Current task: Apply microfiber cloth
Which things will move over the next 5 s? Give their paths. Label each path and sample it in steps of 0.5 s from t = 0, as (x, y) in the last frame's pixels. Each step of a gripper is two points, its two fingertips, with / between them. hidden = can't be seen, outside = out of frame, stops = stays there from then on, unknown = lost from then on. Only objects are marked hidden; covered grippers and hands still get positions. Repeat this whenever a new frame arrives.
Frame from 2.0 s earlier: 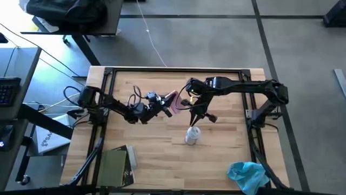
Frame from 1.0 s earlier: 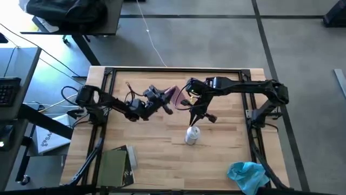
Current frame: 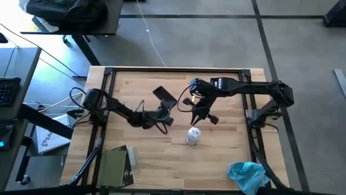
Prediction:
pink smartphone: (165, 97) (169, 99) (173, 101) (175, 102) (175, 106) (178, 111) (181, 116) (182, 109) (184, 108) (166, 106) (167, 123)
left gripper: (167, 102)/(165, 101) (172, 104)/(169, 104) (176, 106)/(174, 106) (178, 108)/(176, 108) (179, 112)/(177, 112) (182, 118)/(181, 117) (186, 124)/(184, 122) (187, 118)/(185, 116) (189, 115)/(187, 114) (173, 111)/(171, 109) (174, 119)/(172, 117)
right gripper: (191, 125)/(192, 126) (191, 126)/(192, 127) (190, 127)/(192, 128) (190, 127)/(192, 128) (190, 127)/(192, 128) (190, 127)/(192, 128) (190, 127)/(191, 128) (189, 126)/(190, 127) (188, 123)/(190, 125) (196, 128)/(198, 129) (202, 137)/(201, 140)

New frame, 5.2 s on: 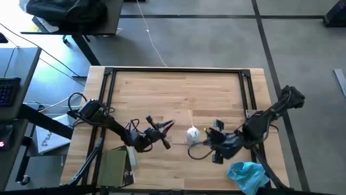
pink smartphone: (167, 129) (158, 141) (154, 144) (156, 141) (170, 134) (177, 129) (181, 134) (185, 139) (184, 145) stops
white spray can with straw: (192, 136) (192, 136) (190, 128) (186, 115) (182, 105) stops
blue microfiber cloth: (248, 177) (248, 177) (248, 177) (248, 177) (248, 177) (248, 177) (248, 177) (248, 177) (246, 174) (232, 168) (213, 160)
left gripper: (175, 122)/(172, 120) (166, 136)/(164, 134) (162, 140)/(160, 137) (164, 136)/(162, 133) (176, 130)/(175, 127) (181, 123)/(180, 120) (186, 128)/(185, 125) (190, 133)/(189, 131) (190, 140)/(189, 137) stops
right gripper: (204, 141)/(203, 144) (199, 142)/(193, 148) (194, 132)/(185, 139) (191, 117)/(180, 122) (191, 108)/(183, 115) (209, 119)/(204, 130) (222, 147)/(217, 154) (235, 174)/(230, 178) (231, 177)/(227, 180) (219, 170)/(216, 172) (204, 161)/(202, 163)

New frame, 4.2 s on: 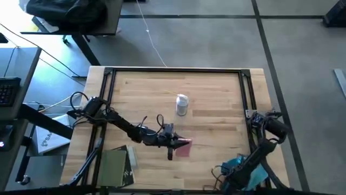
pink smartphone: (184, 148) (184, 146) (184, 144) (184, 142) (185, 144) (181, 141) (180, 131) stops
blue microfiber cloth: (244, 172) (225, 165) (205, 157) (185, 150) (190, 143) (202, 134) (196, 138) (190, 138) (187, 135) (194, 137) (201, 127)
left gripper: (190, 142)/(189, 140) (190, 140)/(188, 137) (189, 138)/(188, 135) (189, 135)/(188, 133) (189, 135)/(188, 132) (183, 131)/(182, 128) (179, 121)/(177, 119) (179, 121)/(177, 119) (181, 123)/(179, 120) stops
right gripper: (227, 176)/(224, 178) (213, 166)/(210, 169) (199, 157)/(197, 159) (184, 147)/(183, 150) (194, 141)/(192, 143) (208, 134)/(207, 136) (202, 135)/(201, 137) (191, 135)/(190, 137) (187, 132)/(186, 134) (192, 133)/(191, 135) (201, 122)/(200, 124)

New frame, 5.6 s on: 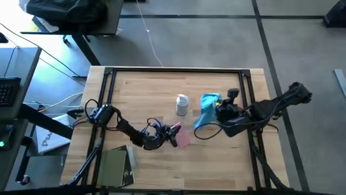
pink smartphone: (181, 135) (181, 136) (181, 135) (180, 132) (180, 132) (181, 135) (181, 135) (181, 134) (181, 137) (183, 142) (184, 145)
blue microfiber cloth: (208, 110) (202, 129) (190, 137) (187, 138) (190, 131) (192, 127) (192, 134) (192, 136) (191, 140) (189, 144) (189, 144)
left gripper: (181, 126)/(179, 124) (181, 127)/(179, 125) (181, 126)/(179, 123) (180, 123)/(178, 121) (180, 122)/(178, 120) (182, 127)/(180, 124) (181, 126)/(179, 124) (181, 125)/(179, 123) (184, 130)/(183, 127) (188, 136)/(187, 133) (188, 139)/(187, 135)
right gripper: (213, 106)/(212, 108) (205, 124)/(204, 126) (190, 134)/(190, 136) (180, 134)/(179, 136) (186, 128)/(184, 130) (188, 125)/(187, 127) (188, 132)/(187, 135) (187, 134)/(186, 136) (186, 138)/(185, 140) (187, 144)/(186, 146) (188, 145)/(187, 147)

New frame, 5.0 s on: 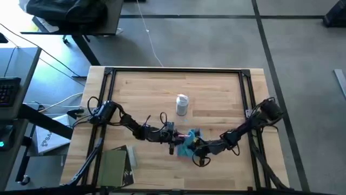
pink smartphone: (184, 145) (183, 146) (183, 147) (182, 143) (182, 140) (183, 135) (184, 133) stops
blue microfiber cloth: (189, 144) (190, 147) (194, 140) (190, 143) (190, 142) (189, 141) (187, 140) (188, 143) (191, 144) (195, 137) (198, 131)
left gripper: (188, 139)/(187, 135) (189, 140)/(189, 136) (187, 139)/(187, 136) (189, 137)/(188, 134) (189, 133)/(188, 130) (189, 128)/(188, 125) (190, 127)/(189, 124) stops
right gripper: (188, 145)/(187, 147) (189, 147)/(189, 150) (193, 140)/(192, 142) (190, 144)/(189, 146) (189, 141)/(188, 144) (187, 140)/(185, 142) (181, 136)/(180, 138) (182, 138)/(181, 141) (185, 140)/(184, 142) (191, 135)/(189, 137) (196, 129)/(195, 132)

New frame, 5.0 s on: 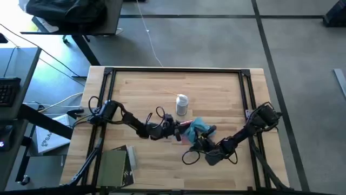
blue microfiber cloth: (198, 131) (201, 129) (201, 129) (196, 133) (191, 136) (193, 135) (191, 134) (187, 137) (189, 132) (190, 127) (191, 125)
left gripper: (191, 125)/(189, 122) (192, 128)/(190, 125) (192, 129)/(191, 126) (191, 126)/(190, 123) (191, 124)/(190, 121) (191, 122)/(190, 120) (191, 122)/(190, 120) (190, 117)/(188, 115) (187, 116)/(186, 114) (185, 116)/(184, 114) (184, 115)/(182, 113)
right gripper: (196, 129)/(195, 132) (204, 128)/(203, 131) (206, 129)/(204, 131) (198, 131)/(197, 133) (190, 133)/(189, 135) (191, 129)/(191, 131) (190, 128)/(189, 131) (184, 134)/(183, 136) (186, 129)/(185, 132) (188, 125)/(187, 127) (190, 122)/(189, 125)

